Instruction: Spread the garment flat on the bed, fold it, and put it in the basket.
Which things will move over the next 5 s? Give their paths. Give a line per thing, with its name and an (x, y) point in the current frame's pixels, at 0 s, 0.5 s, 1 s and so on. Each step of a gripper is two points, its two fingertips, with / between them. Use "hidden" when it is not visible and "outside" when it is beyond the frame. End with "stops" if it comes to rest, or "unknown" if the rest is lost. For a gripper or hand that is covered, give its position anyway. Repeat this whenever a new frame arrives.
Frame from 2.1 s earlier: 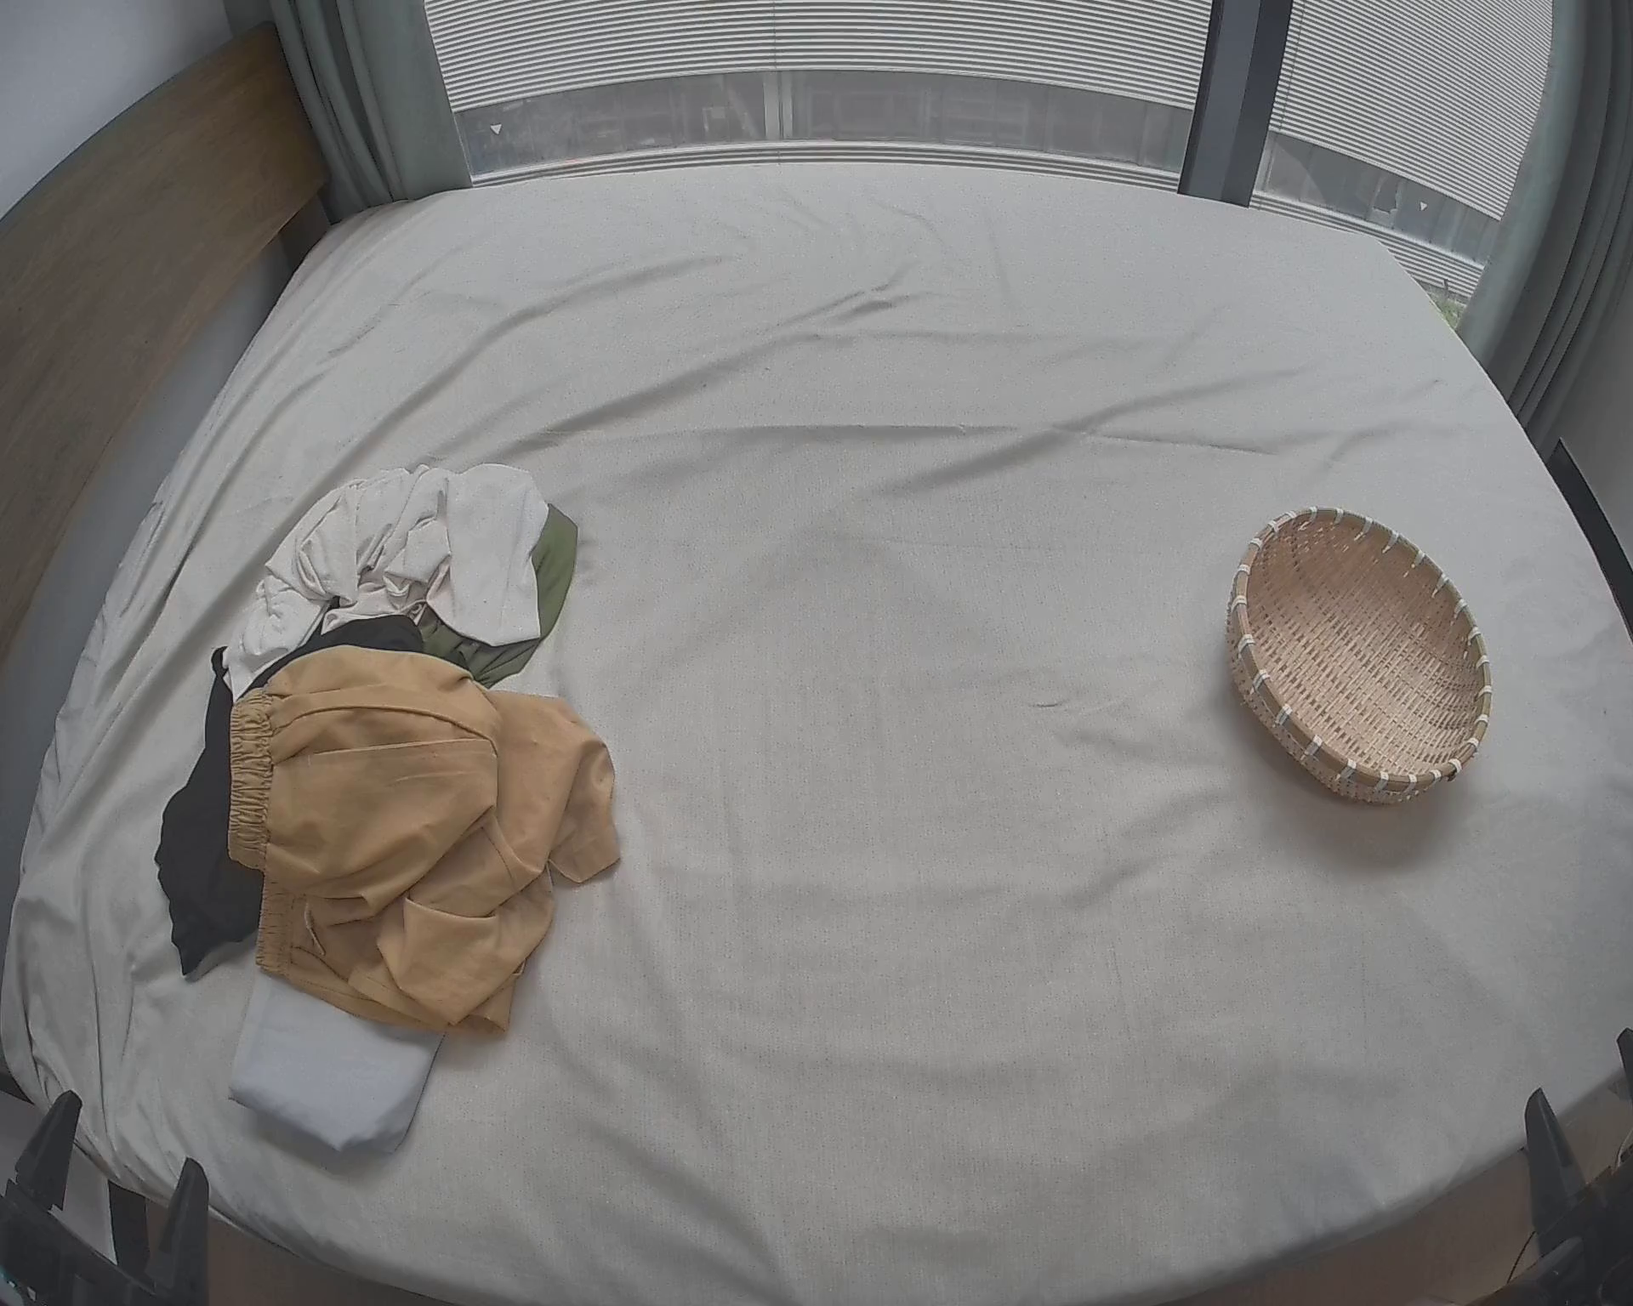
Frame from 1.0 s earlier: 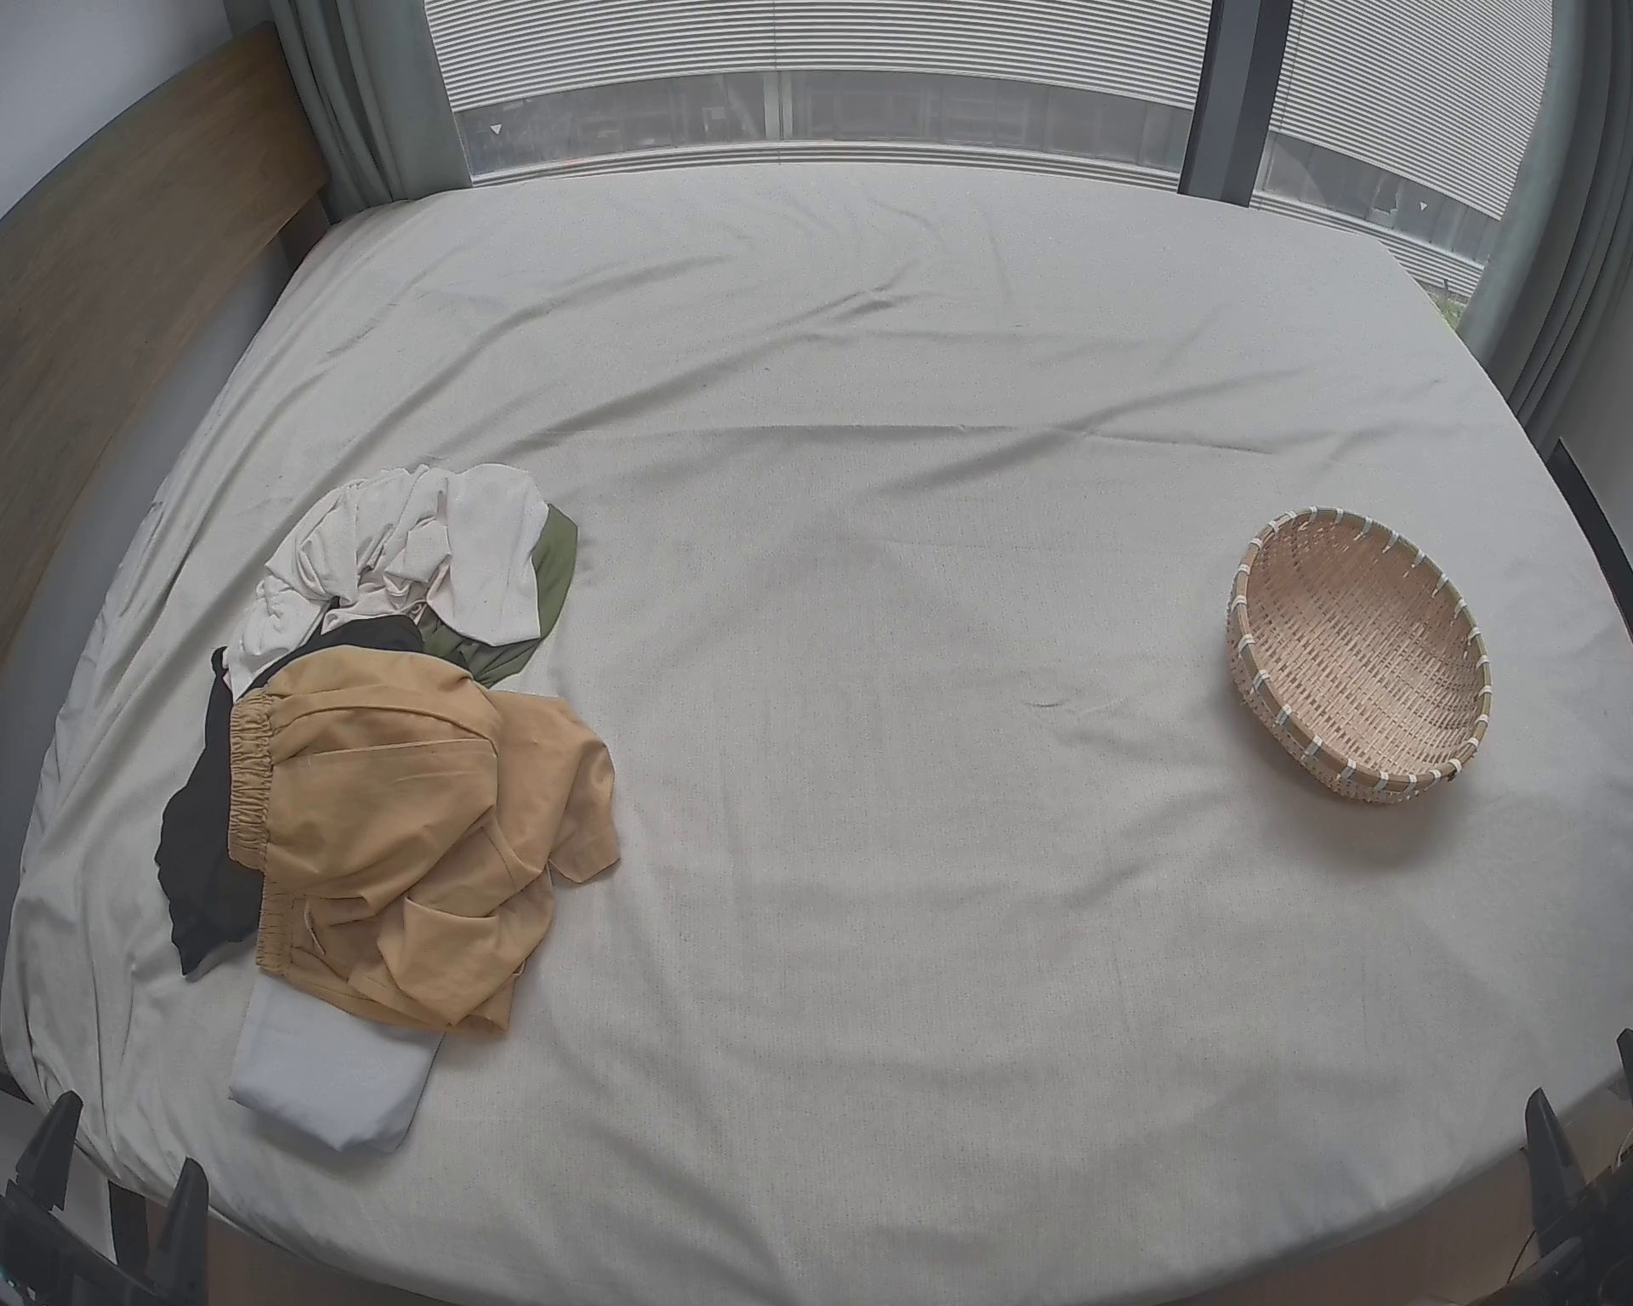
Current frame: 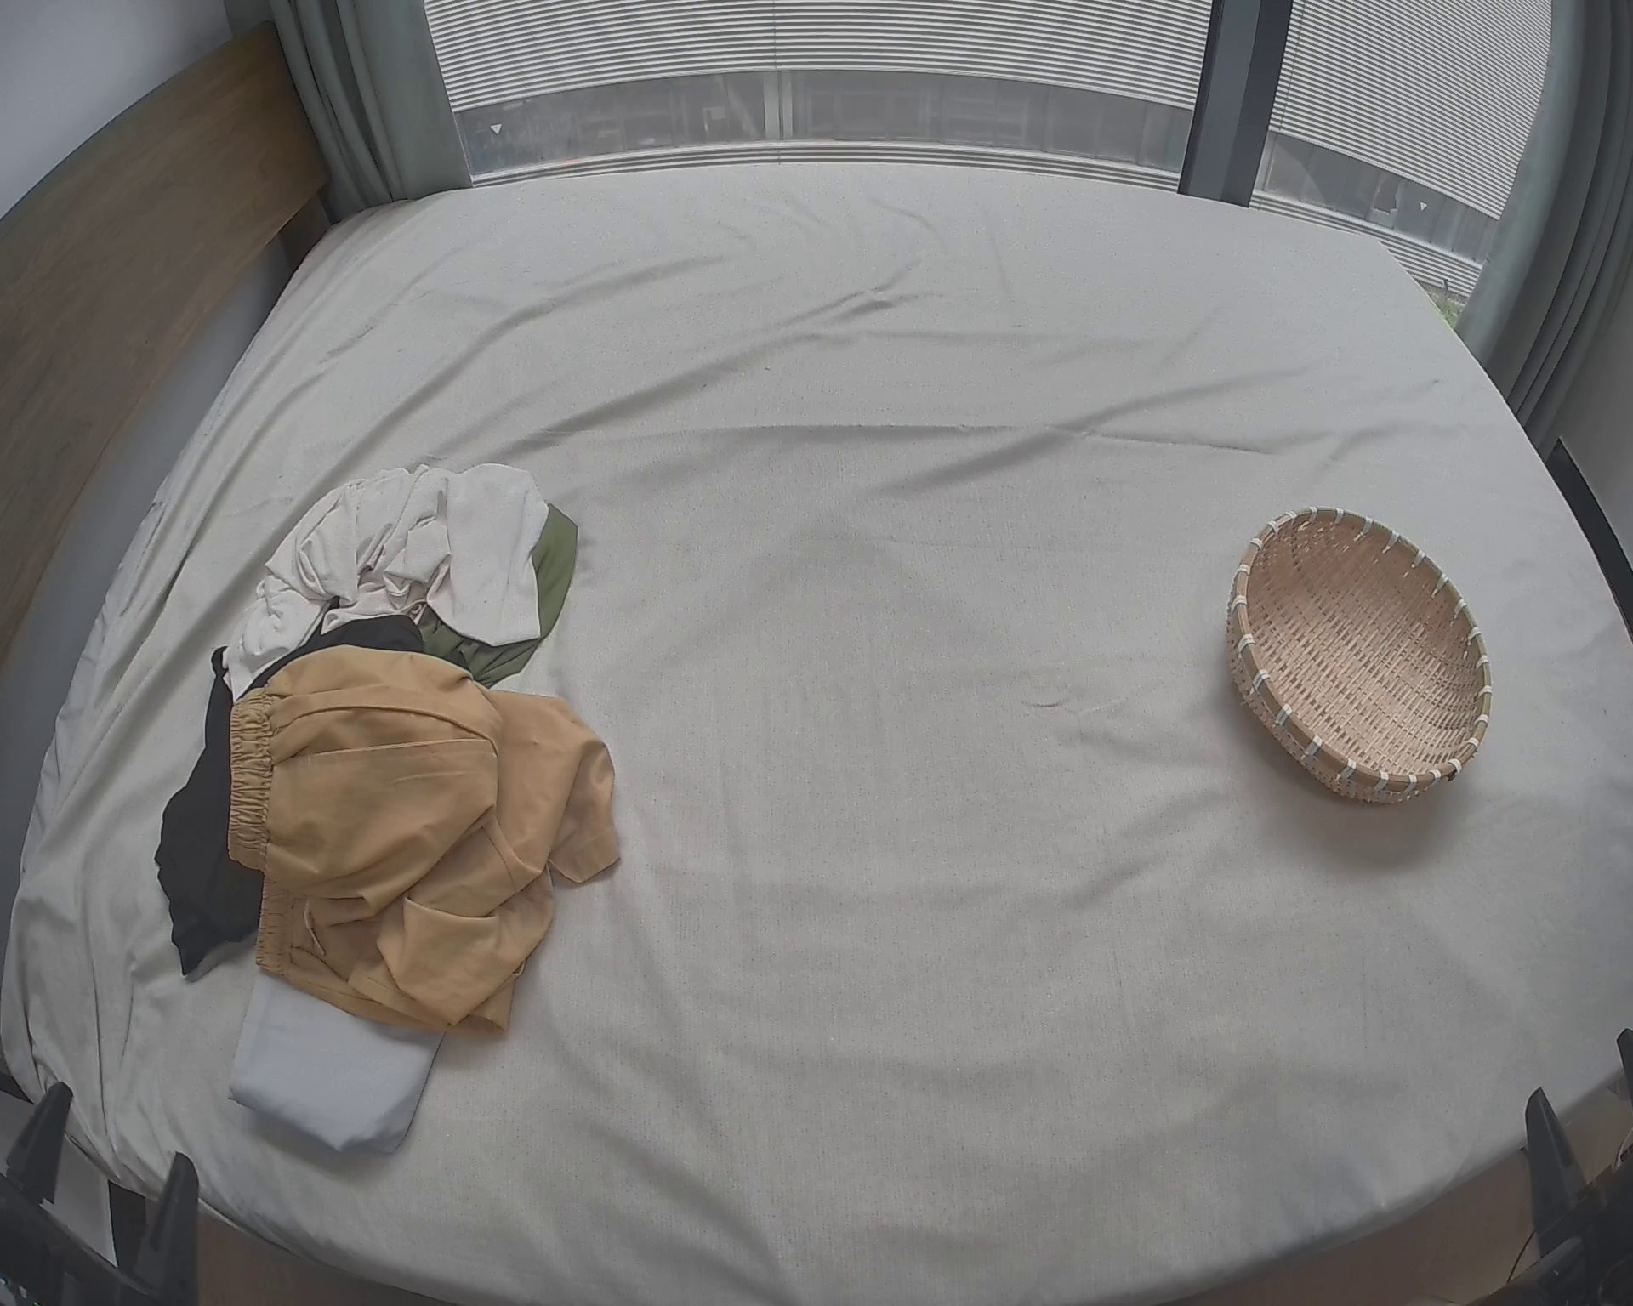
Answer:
tan shorts: (413, 832) (413, 832) (413, 832) (413, 832) (413, 832) (413, 832) (413, 832) (413, 832) (413, 832) (419, 832) (449, 840)
robot's left gripper: (58, 1077)/(171, 1150) (6, 854)/(74, 900) (163, 771)/(240, 757) (262, 872)/(350, 869) (339, 981)/(429, 978) (386, 995)/(476, 984) (412, 1050)/(502, 1038) (443, 1051)/(529, 1031) (453, 1009)/(537, 985) (500, 995)/(510, 992) (588, 959)/(596, 957)

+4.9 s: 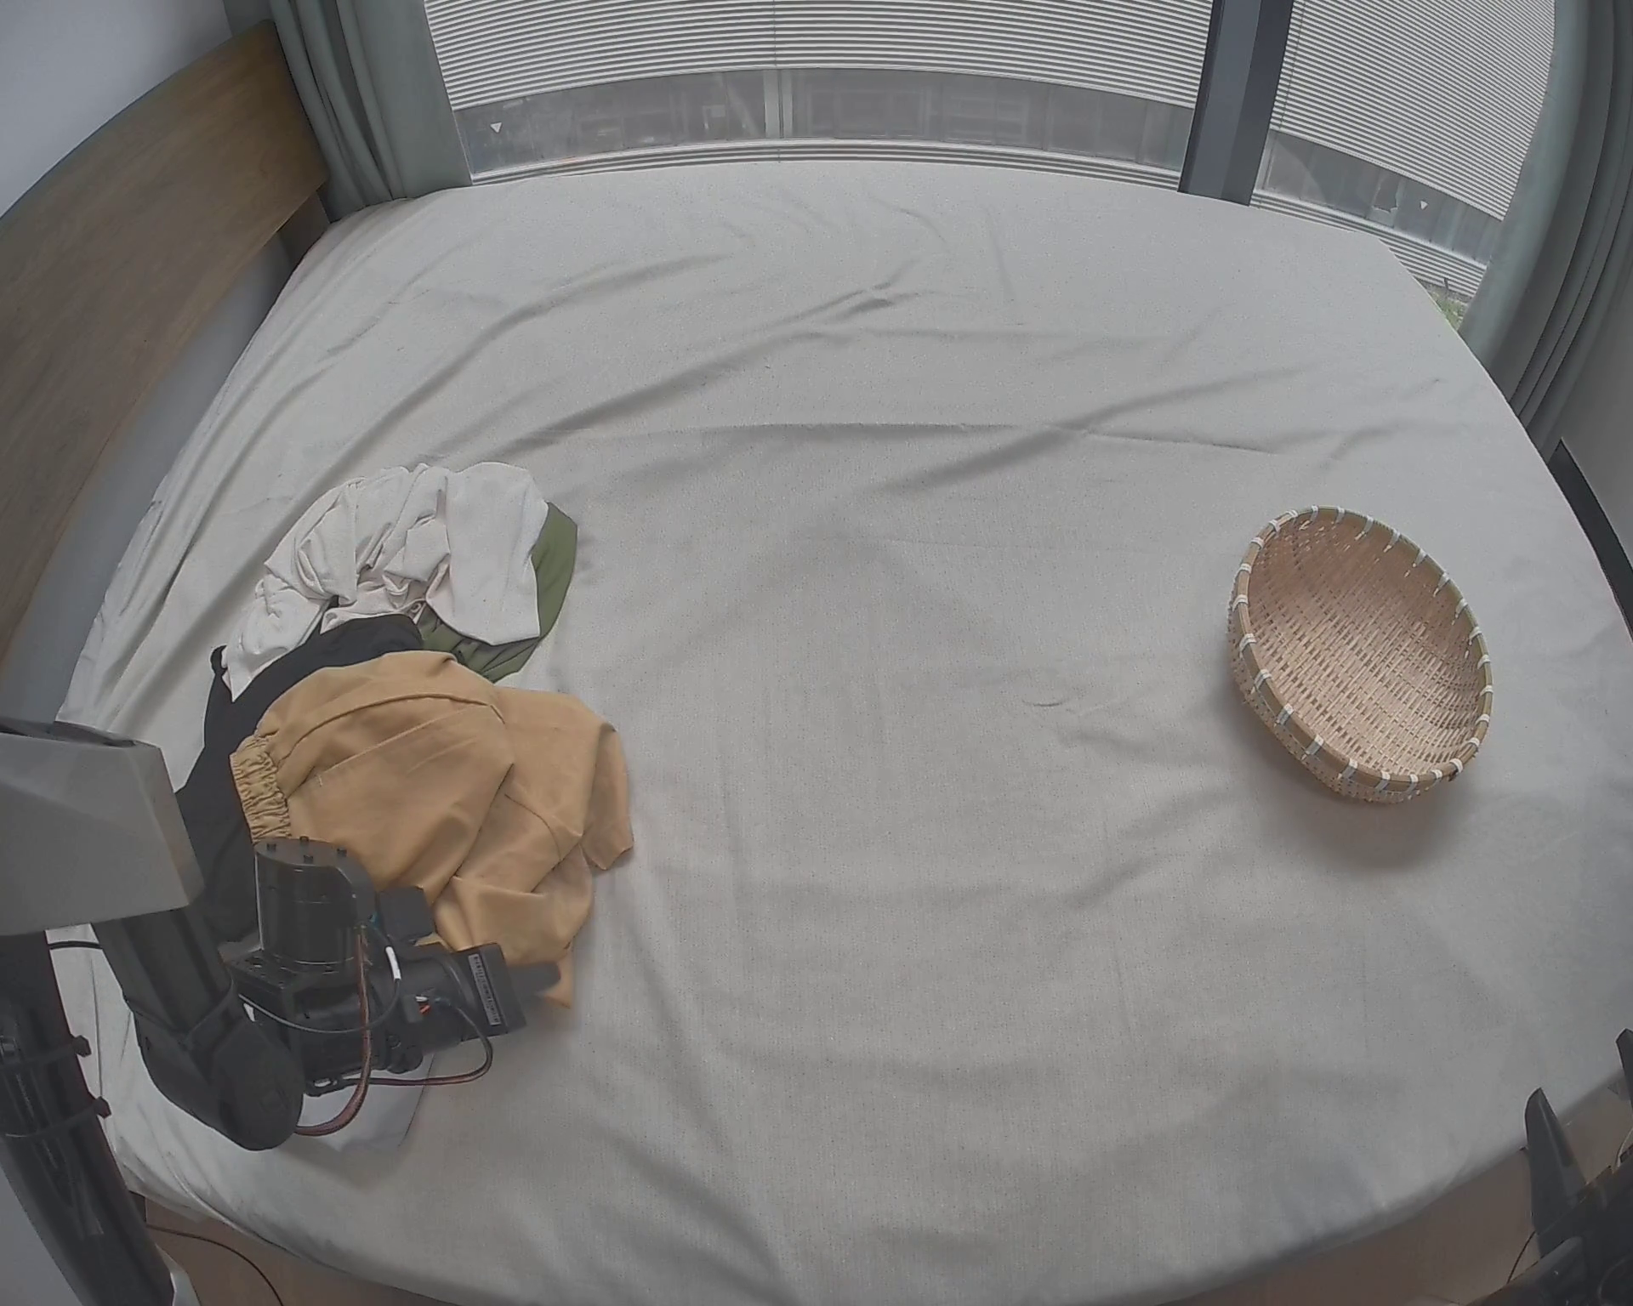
tan shorts: (434, 834) (531, 863) (642, 889) (730, 913) (750, 923) (755, 926) stops
robot's left gripper: (561, 964)/(568, 963) (716, 945)/(725, 944) (879, 978)/(888, 979) (945, 994)/(955, 995) (928, 1002)/(1009, 1016) (897, 1019)/(1021, 1054) (706, 951)/(827, 971) (522, 955)/(616, 948) (524, 978)/(612, 951) (562, 871)/(642, 814) (563, 847)/(640, 787)

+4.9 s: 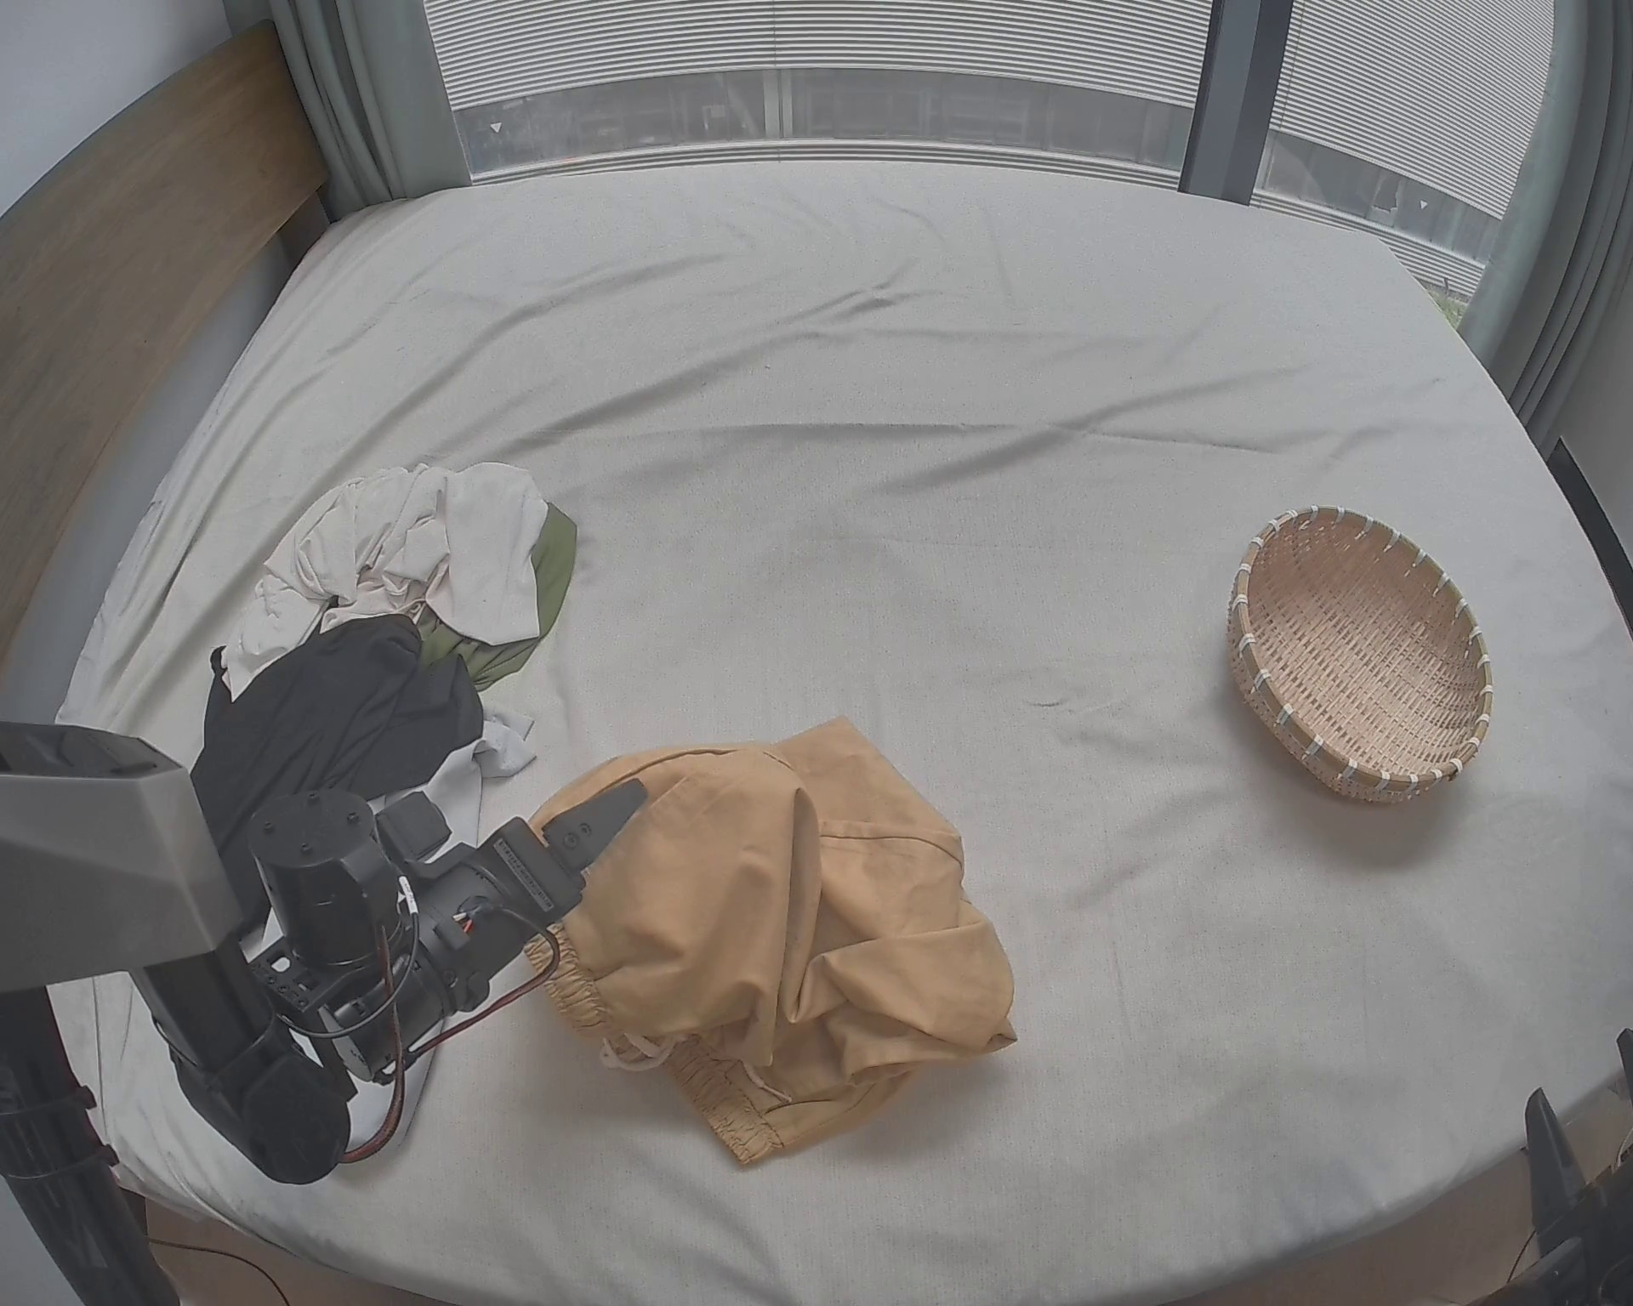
tan shorts: (763, 928) (766, 927) (775, 910) (780, 872) (765, 838) (752, 813) (749, 818) (748, 820) (746, 820) (752, 822) (764, 826)
robot's left gripper: (562, 849)/(639, 788) (561, 847)/(635, 786) (612, 776)/(617, 772) (689, 676)/(692, 674) (678, 801)/(681, 802) (637, 718)/(641, 717) (636, 752)/(640, 752) (626, 762)/(631, 762) (619, 765)/(624, 765) (611, 752)/(616, 752) (617, 744)/(622, 744)
robot's right gripper: (1544, 1084)/(1627, 1029) (1544, 1084)/(1627, 1029) (1544, 1084)/(1627, 1029) (1544, 1084)/(1627, 1029) (1544, 1084)/(1626, 1030) (1543, 1085)/(1626, 1030) (1543, 1085)/(1626, 1029) (1543, 1086)/(1626, 1030) (1625, 1016)/outside (1559, 838)/(1579, 818) (1432, 896)/(1468, 880)

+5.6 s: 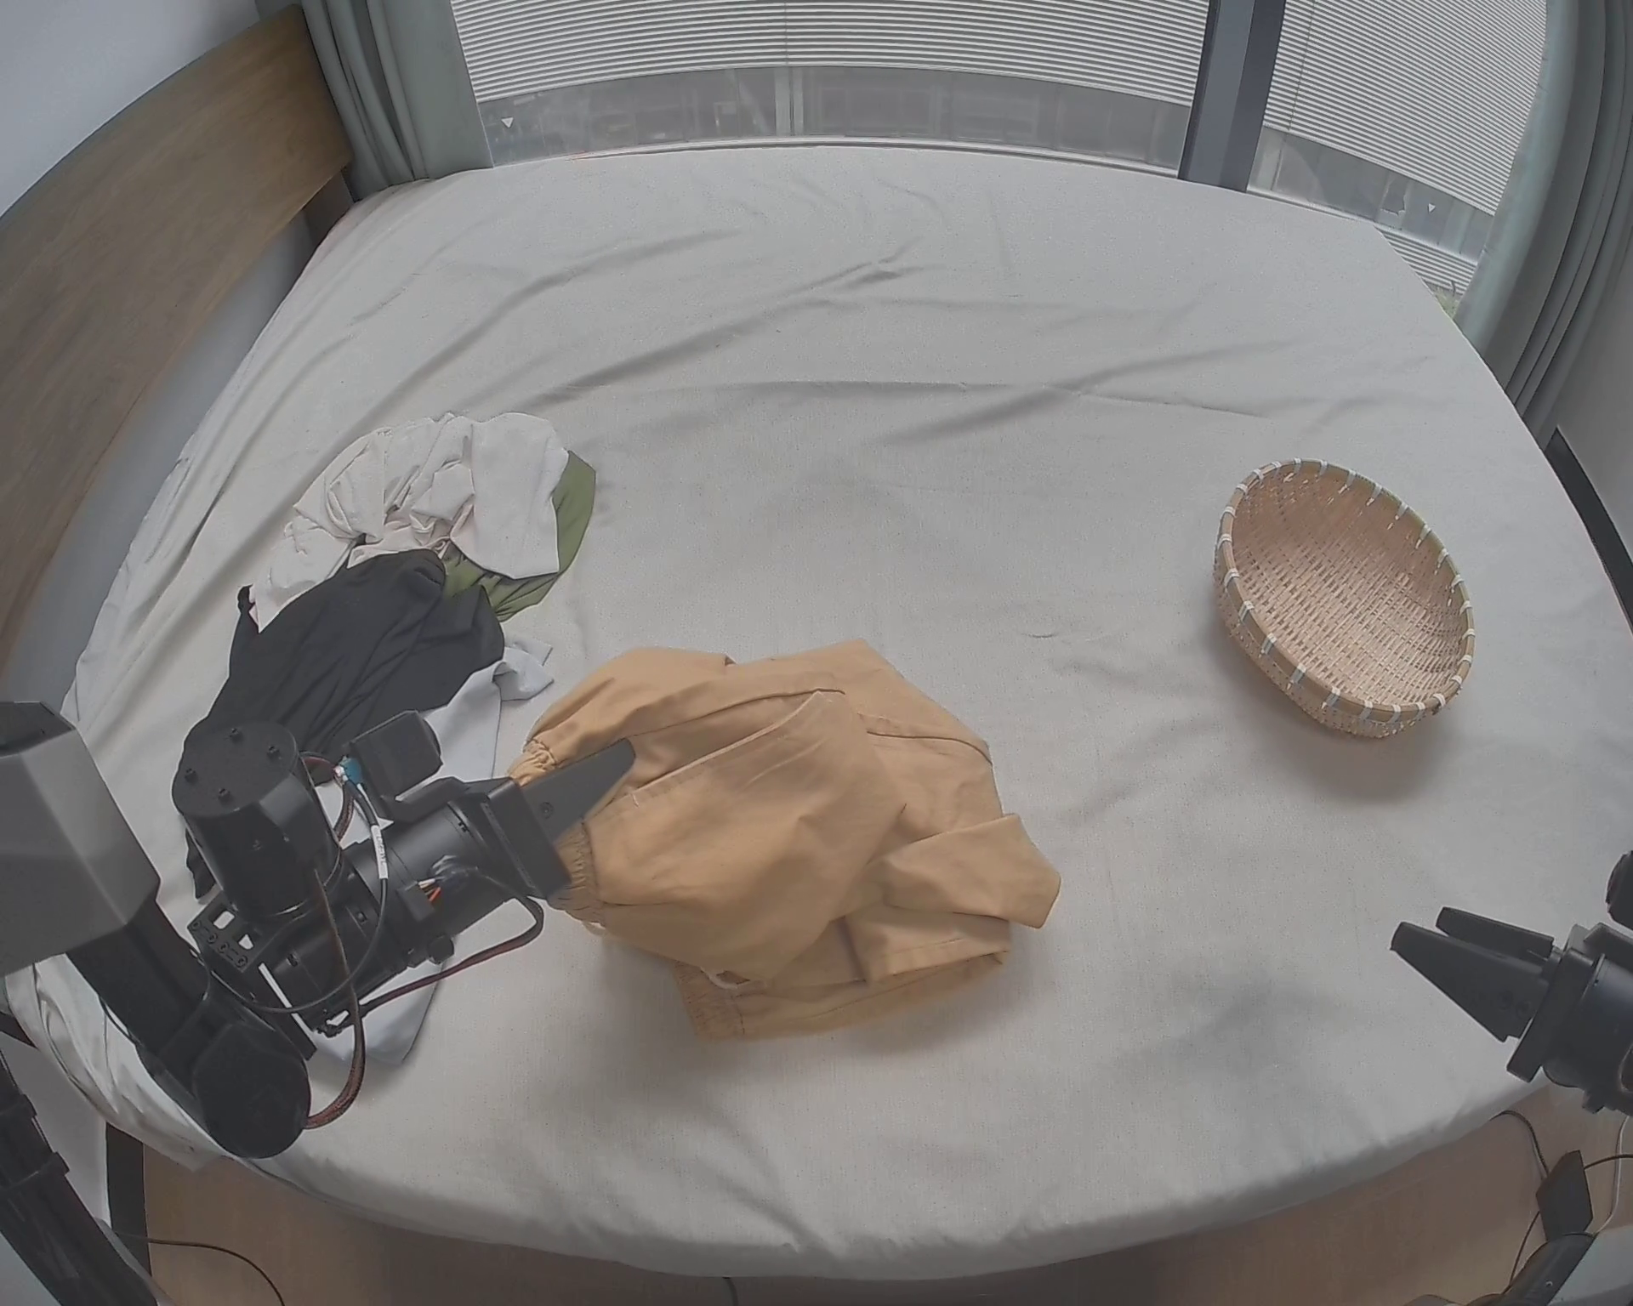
tan shorts: (778, 832) (804, 844) (808, 859) (811, 879) (805, 876) (794, 865) (787, 862) (806, 854) (840, 851) (838, 868) (815, 886)
robot's left gripper: (621, 750)/(626, 749) (623, 752)/(628, 751) (624, 752)/(630, 752) (627, 763)/(632, 763) (609, 740)/(614, 740) (565, 691)/(570, 690) (564, 687)/(570, 687) (586, 702)/(591, 702) (607, 706)/(611, 705) (607, 750)/(612, 749) (587, 757)/(591, 756)
robot's right gripper: (1408, 923)/(1449, 907) (1403, 944)/(1446, 925) (1386, 963)/(1427, 946) (1296, 988)/(1340, 1003) (1175, 877)/(1230, 911) (1073, 886)/(1134, 933) (1020, 877)/(1073, 920) (1116, 789)/(1119, 792) (1226, 728)/(1229, 732) (1156, 816)/(1160, 819) (1064, 953)/(1105, 961)

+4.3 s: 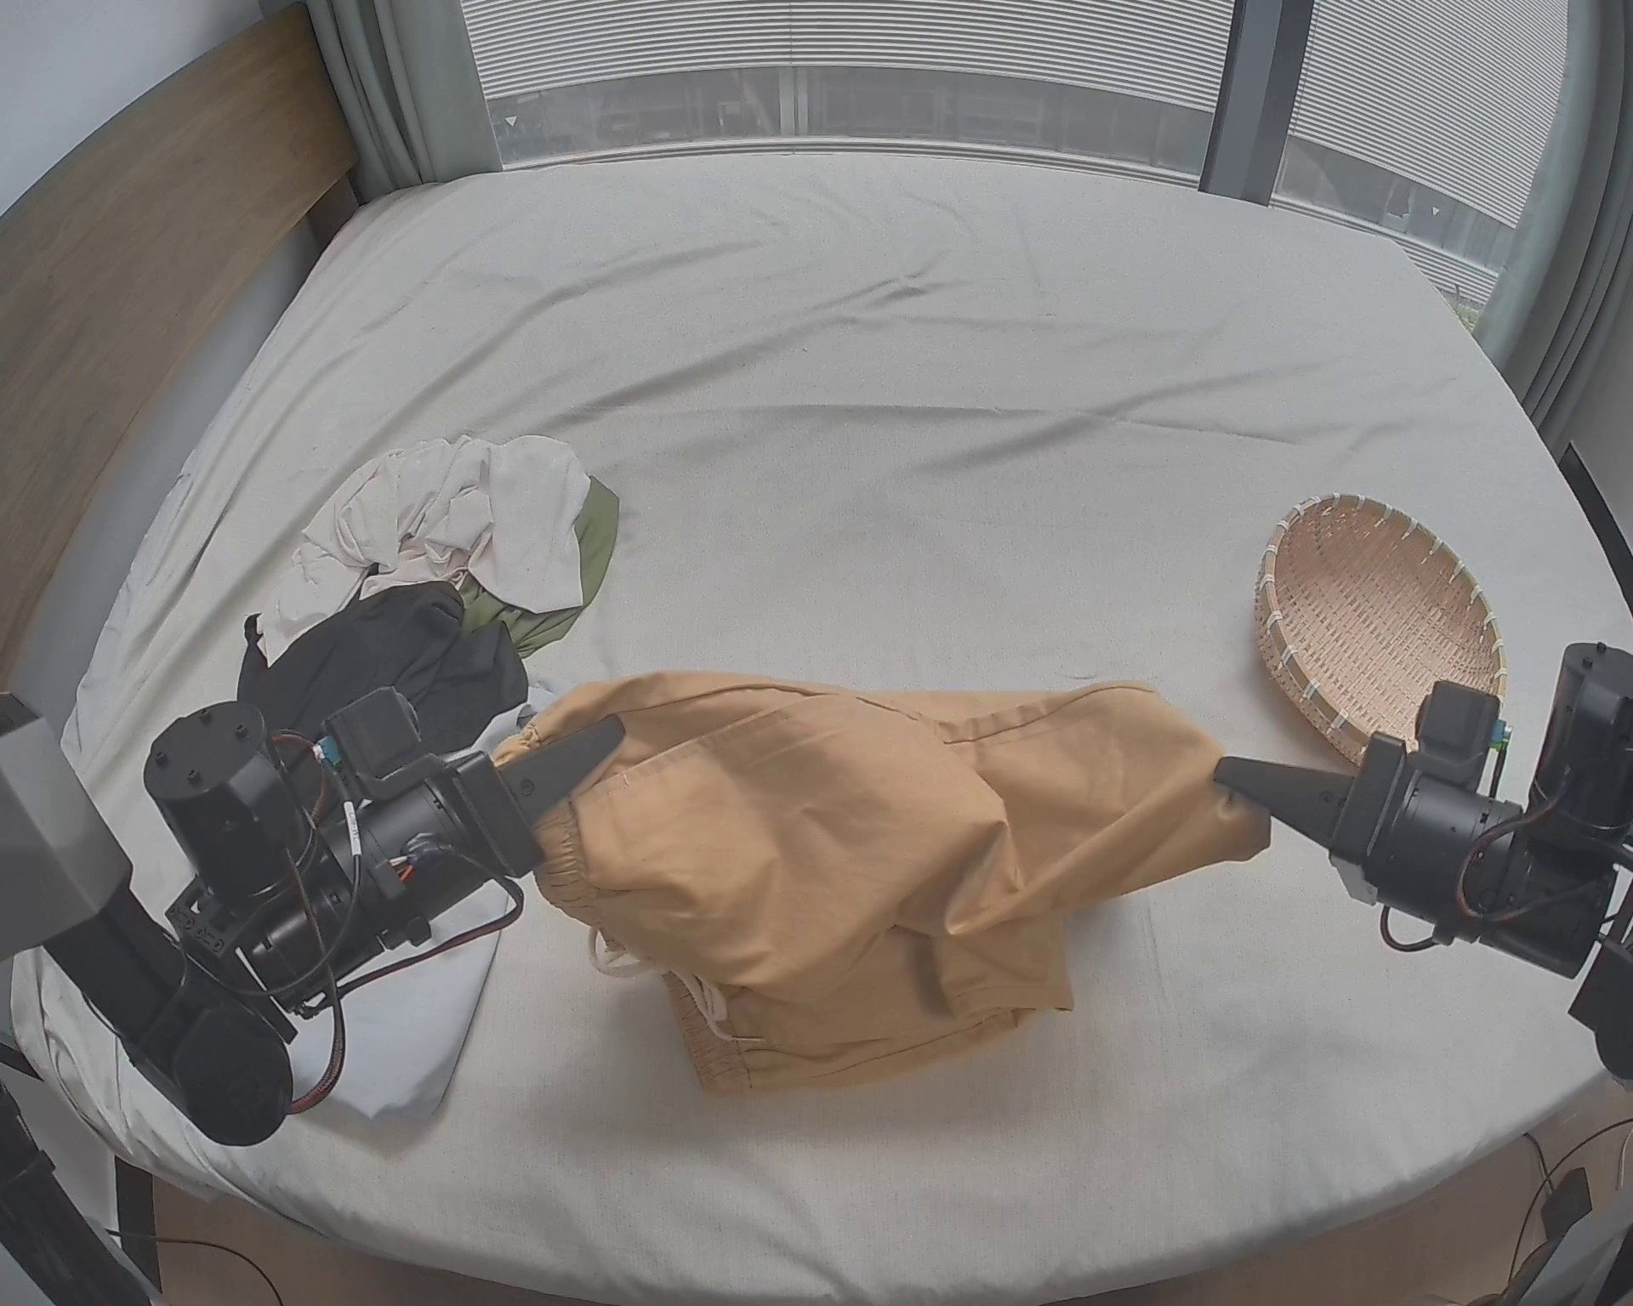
tan shorts: (852, 857) (816, 885) (814, 888) (788, 885) (788, 889) (788, 893) (788, 893) (786, 893) (790, 893) stops
robot's left gripper: (612, 731)/(616, 730) (596, 756)/(601, 755) (562, 747)/(566, 746) (509, 735)/(513, 733) (518, 746)/(523, 745) (524, 747)/(529, 746) (525, 751)/(530, 750) (511, 749)/(516, 747) (513, 753)/(518, 752) (537, 758)/(542, 757) (527, 788)/(532, 787)
robot's right gripper: (1217, 769)/(1219, 773) (1088, 920)/(1093, 921) (1093, 885)/(1159, 914) (1061, 841)/(1125, 879) (1055, 868)/(1111, 924) (1031, 871)/(1082, 938) (1062, 757)/(1097, 840) (1076, 831)/(1118, 911) (1055, 897)/(1076, 930) (1140, 811)/(1142, 814) (1133, 872)/(1136, 874)

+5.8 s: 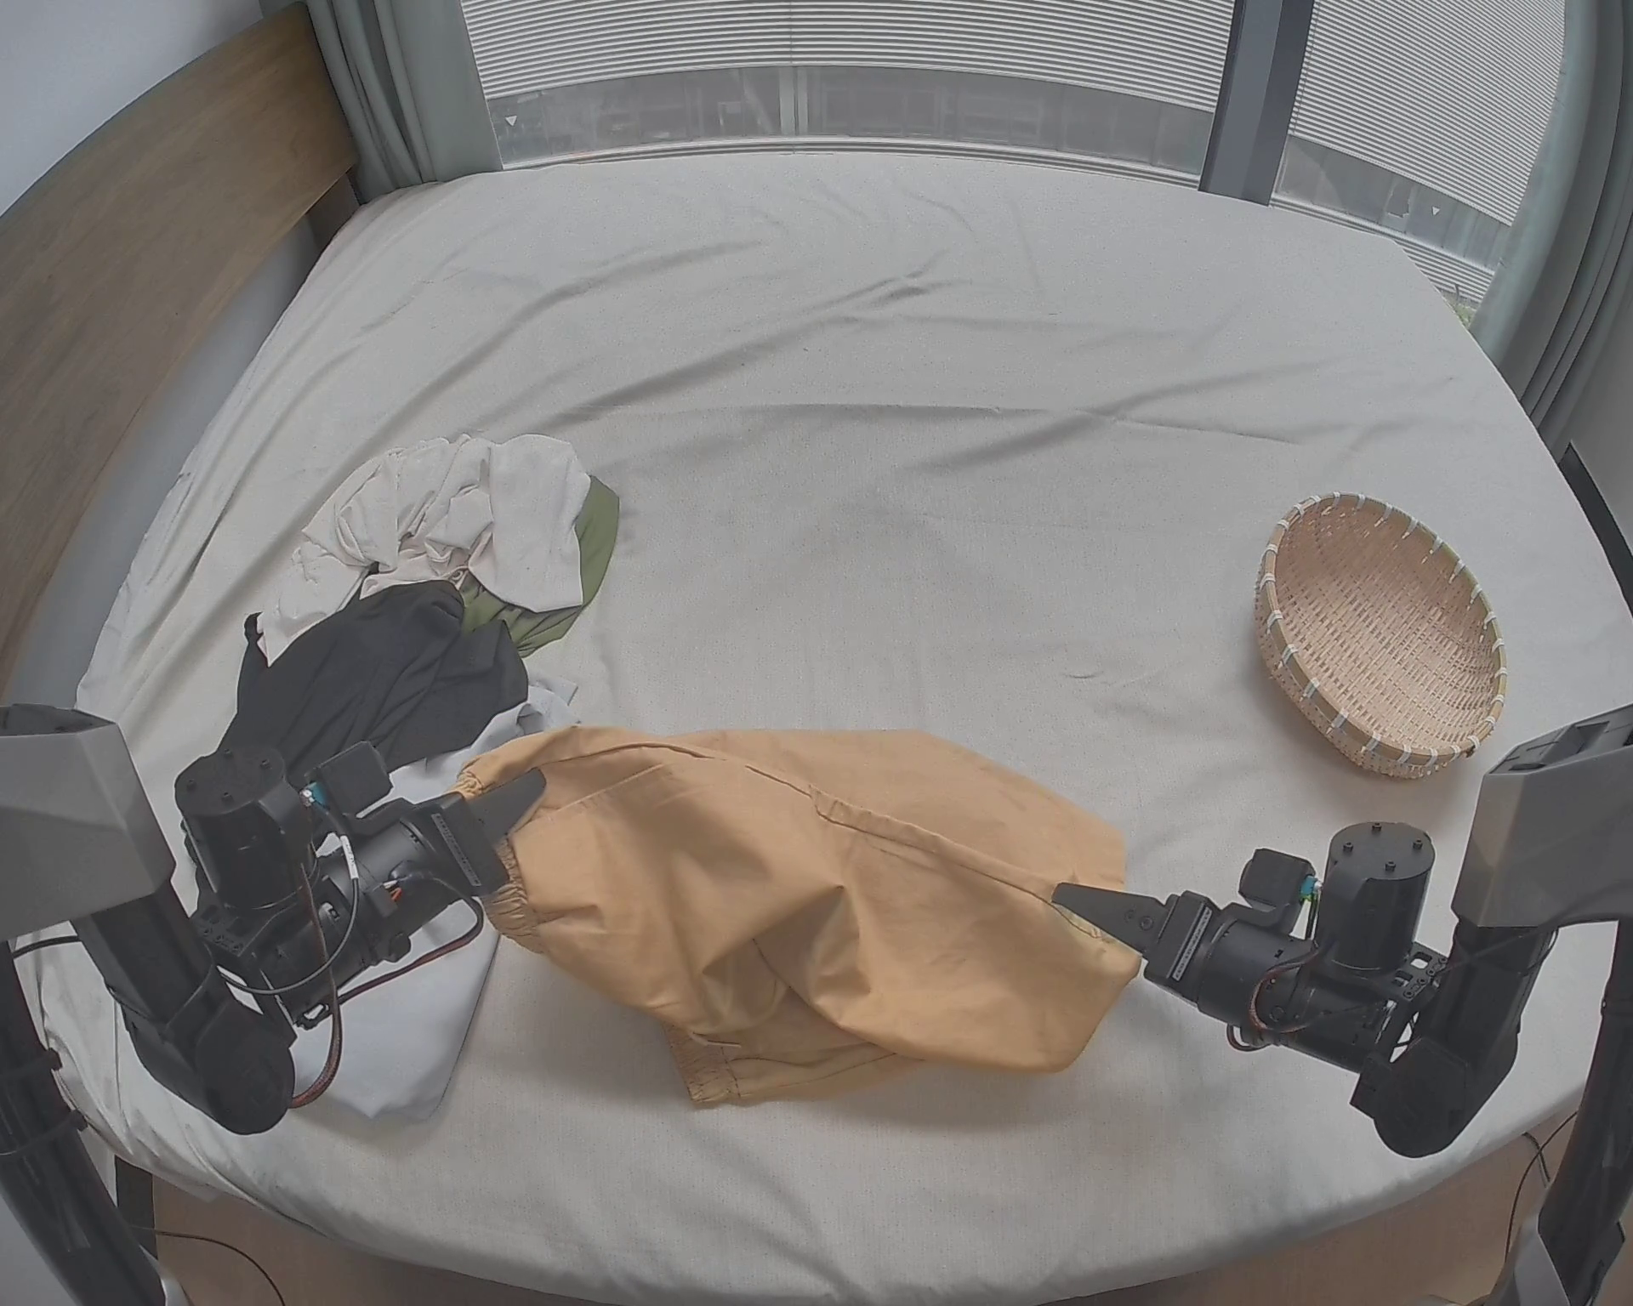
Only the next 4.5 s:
tan shorts: (806, 900) (813, 896) (815, 894) (816, 893) (815, 892) (820, 861) (836, 789) (851, 717) (865, 685) (878, 680)
robot's left gripper: (540, 777)/(545, 776) (558, 771)/(563, 769) (556, 769)/(562, 768) (552, 772)/(558, 770) (553, 774)/(558, 773) (571, 735)/(576, 734) (590, 674)/(595, 674) (551, 505)/(555, 504) (476, 439)/(480, 437) (469, 484)/(473, 482)
robot's right gripper: (1061, 884)/(1123, 925) (1035, 874)/(1086, 911) (1014, 865)/(1055, 909) (1052, 805)/(1073, 859) (1055, 829)/(1058, 835) (1106, 773)/(1107, 775) (1221, 610)/(1220, 614) (1279, 506)/(1279, 510) (1362, 411)/(1362, 416) (1403, 426)/(1402, 430)

